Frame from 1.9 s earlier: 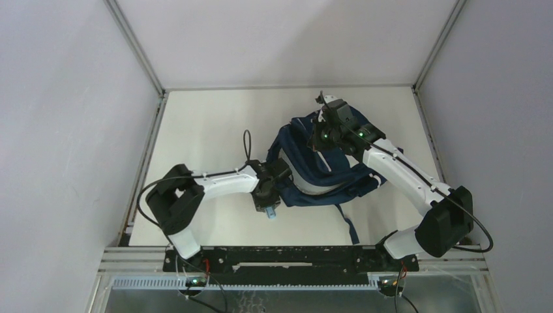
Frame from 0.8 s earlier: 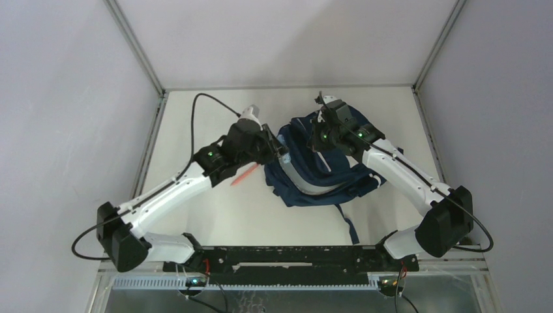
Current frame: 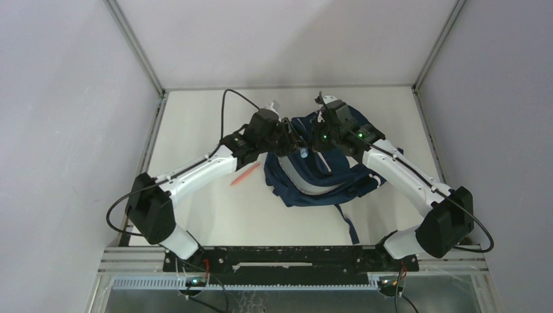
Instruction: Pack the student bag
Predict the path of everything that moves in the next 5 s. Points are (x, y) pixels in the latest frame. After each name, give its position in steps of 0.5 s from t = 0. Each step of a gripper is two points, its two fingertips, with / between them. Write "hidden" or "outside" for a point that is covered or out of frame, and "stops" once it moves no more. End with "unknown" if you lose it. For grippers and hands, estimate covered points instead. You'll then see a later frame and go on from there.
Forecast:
orange pen: (245, 174) (245, 174) (245, 174) (245, 174) (244, 173) (271, 156) (299, 145) (304, 147) (309, 152) hidden hidden
robot's left gripper: (300, 148)/(307, 145) (295, 144)/(303, 140) (254, 140)/(269, 138) (240, 169)/(255, 171) (244, 174)/(245, 174) (266, 143)/(266, 143) (305, 144)/(305, 144) (307, 147)/(307, 147) (303, 149)/(305, 147) (296, 152)/(301, 148) (270, 133)/(279, 132)

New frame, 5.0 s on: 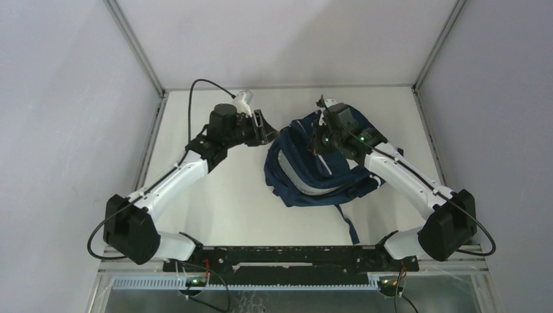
navy blue backpack: (326, 158) (326, 158) (326, 158) (326, 158) (326, 158) (310, 154) (284, 153) (275, 153) (277, 151) (280, 148) (281, 147)
robot's left gripper: (270, 134)/(279, 134) (265, 138)/(277, 138) (262, 141)/(275, 141) (261, 151)/(273, 150) (270, 155)/(275, 154) (279, 184)/(283, 184) (294, 188)/(307, 194) (238, 183)/(258, 178) (218, 183)/(237, 174) (230, 180)/(249, 175) (234, 192)/(252, 183)
robot's right gripper: (310, 148)/(310, 148) (308, 159)/(323, 156) (352, 168)/(365, 174) (348, 172)/(359, 179) (345, 174)/(355, 180) (335, 159)/(344, 164) (319, 135)/(330, 140) (308, 158)/(321, 159) (312, 208)/(318, 208) (323, 182)/(333, 186) (296, 198)/(307, 199)

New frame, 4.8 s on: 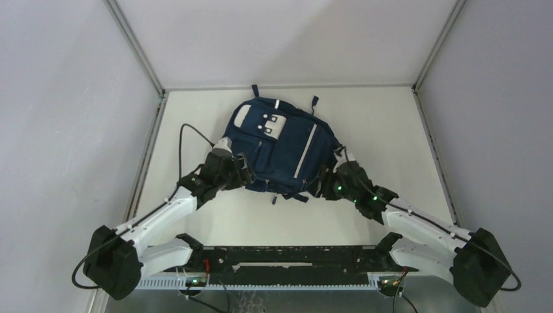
robot's left gripper: (238, 180)/(254, 176) (238, 192)/(254, 181) (254, 183)/(254, 183) (258, 180)/(258, 180) (258, 177)/(258, 177) (259, 178)/(259, 178) (255, 177)/(255, 177) (235, 172)/(235, 172) (232, 162)/(238, 157) (274, 178)/(288, 191) (290, 185)/(301, 202)
robot's right gripper: (306, 188)/(317, 189) (299, 195)/(311, 197) (300, 195)/(313, 199) (278, 196)/(290, 197) (278, 194)/(289, 194) (278, 189)/(287, 189) (288, 187)/(288, 187) (314, 188)/(314, 188) (310, 195)/(310, 195) stops

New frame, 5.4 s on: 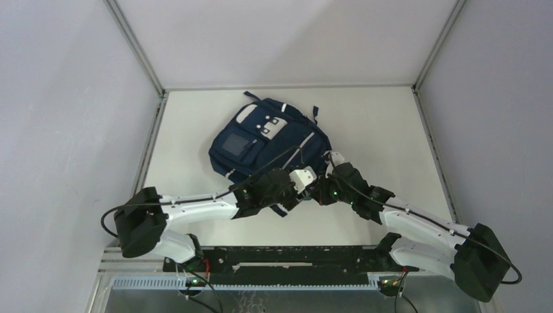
navy blue backpack: (271, 150) (275, 150) (280, 150) (282, 150) (282, 151) (282, 151) (282, 154) (277, 159) (274, 164) stops
robot's left gripper: (295, 183)/(303, 196) (295, 187)/(295, 187) (265, 185)/(265, 185) (295, 180)/(305, 193) (318, 180)/(327, 194) (325, 185)/(328, 189) (319, 190)/(319, 190) (290, 199)/(290, 199) (258, 190)/(271, 200) (289, 179)/(303, 194) (307, 185)/(319, 200)
robot's right gripper: (311, 193)/(311, 193) (321, 189)/(321, 189) (337, 183)/(337, 183) (333, 186)/(333, 186) (333, 187)/(333, 187) (335, 187)/(335, 187) (338, 188)/(338, 188) (332, 191)/(332, 191) (330, 186)/(330, 186) stops

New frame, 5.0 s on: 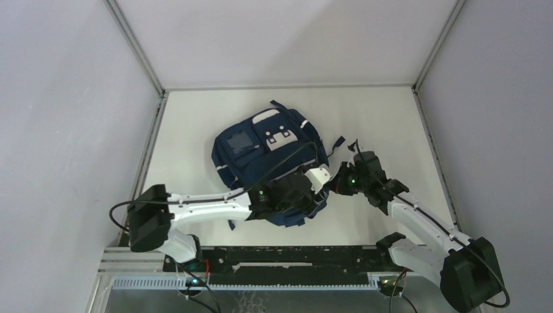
robot's left gripper: (307, 185)/(319, 200) (311, 191)/(311, 191) (295, 200)/(295, 200) (282, 211)/(282, 211) (279, 211)/(279, 211) (320, 158)/(335, 171) (217, 149)/(235, 143) (217, 172)/(234, 165) (225, 174)/(242, 169) (226, 174)/(244, 167) (235, 166)/(235, 166)
robot's right gripper: (328, 186)/(328, 186) (329, 185)/(329, 185) (326, 183)/(326, 183) (319, 172)/(319, 172) (318, 164)/(328, 168) (352, 151)/(369, 159) (279, 200)/(296, 192) (297, 180)/(314, 181) (297, 171)/(316, 169) (285, 189)/(304, 187) (308, 188)/(328, 189)

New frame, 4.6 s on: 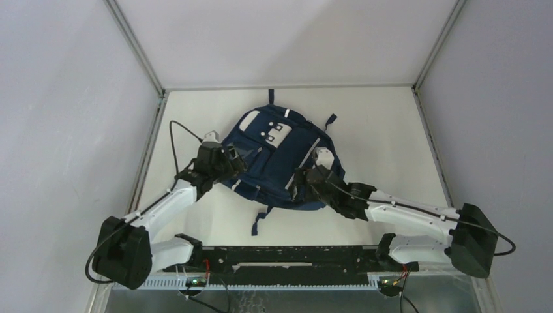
robot's left gripper: (228, 172)/(246, 165) (236, 166)/(236, 166) (237, 173)/(237, 173) (248, 182)/(248, 182) (254, 186)/(254, 186) (256, 187)/(256, 187) (256, 187)/(256, 187) (256, 187)/(256, 187) (254, 187)/(254, 187) (231, 178)/(231, 178) (242, 175)/(257, 174)
robot's right gripper: (290, 189)/(309, 188) (315, 187)/(333, 190) (328, 177)/(337, 182) (327, 150)/(341, 155) (286, 194)/(295, 191) (283, 196)/(295, 194) (281, 198)/(290, 196) (288, 195)/(289, 195) (294, 194)/(294, 194) (320, 184)/(320, 184) (321, 184)/(321, 184)

